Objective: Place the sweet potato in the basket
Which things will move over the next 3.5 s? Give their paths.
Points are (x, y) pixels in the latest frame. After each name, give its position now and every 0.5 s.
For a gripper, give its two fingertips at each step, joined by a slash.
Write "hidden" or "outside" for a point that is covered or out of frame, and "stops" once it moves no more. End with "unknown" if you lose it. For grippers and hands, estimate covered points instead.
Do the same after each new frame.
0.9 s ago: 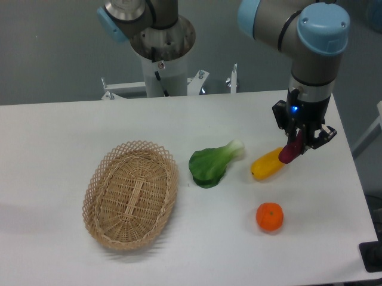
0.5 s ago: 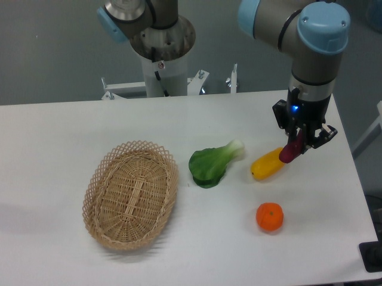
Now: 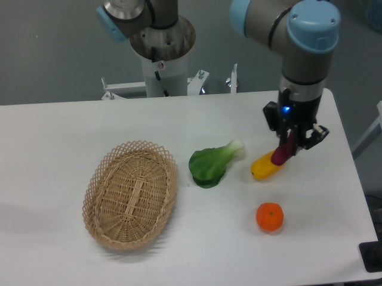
purple sweet potato: (285, 149) (216, 174) (158, 185) (133, 186) (128, 188) stops
gripper: (299, 149)/(289, 143) (236, 173)/(225, 168) (159, 187)/(149, 183) (137, 191)/(128, 186) (131, 191)/(124, 185) (137, 199)/(115, 180) (164, 204)/(135, 188) (232, 187)/(197, 174)

